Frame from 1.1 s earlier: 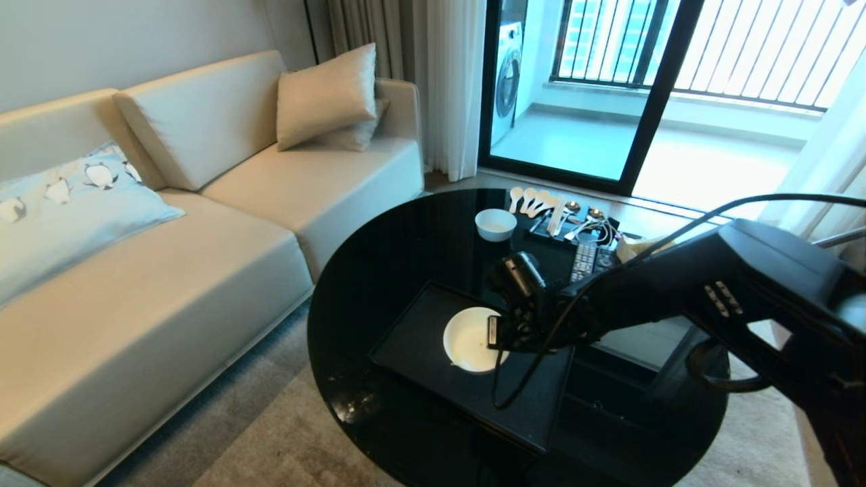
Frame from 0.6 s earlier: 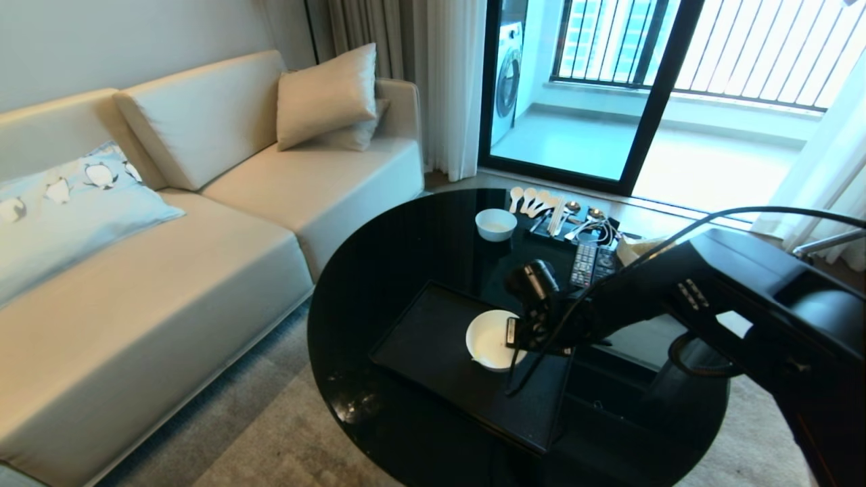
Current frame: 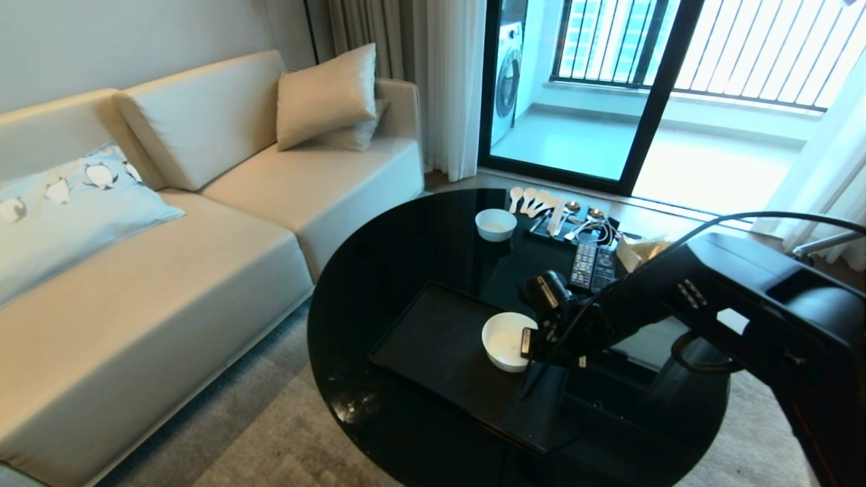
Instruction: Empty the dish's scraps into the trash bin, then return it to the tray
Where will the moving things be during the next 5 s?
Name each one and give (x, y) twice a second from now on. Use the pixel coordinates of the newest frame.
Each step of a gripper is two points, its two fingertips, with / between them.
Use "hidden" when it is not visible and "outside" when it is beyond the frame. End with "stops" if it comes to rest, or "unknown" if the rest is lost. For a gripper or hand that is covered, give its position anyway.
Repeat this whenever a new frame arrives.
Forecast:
robot's right gripper: (533, 351)/(550, 354) (522, 335)/(561, 344) (526, 280)/(576, 290) (596, 271)/(640, 271) (749, 295)/(751, 296) (860, 341)/(862, 341) outside outside stops

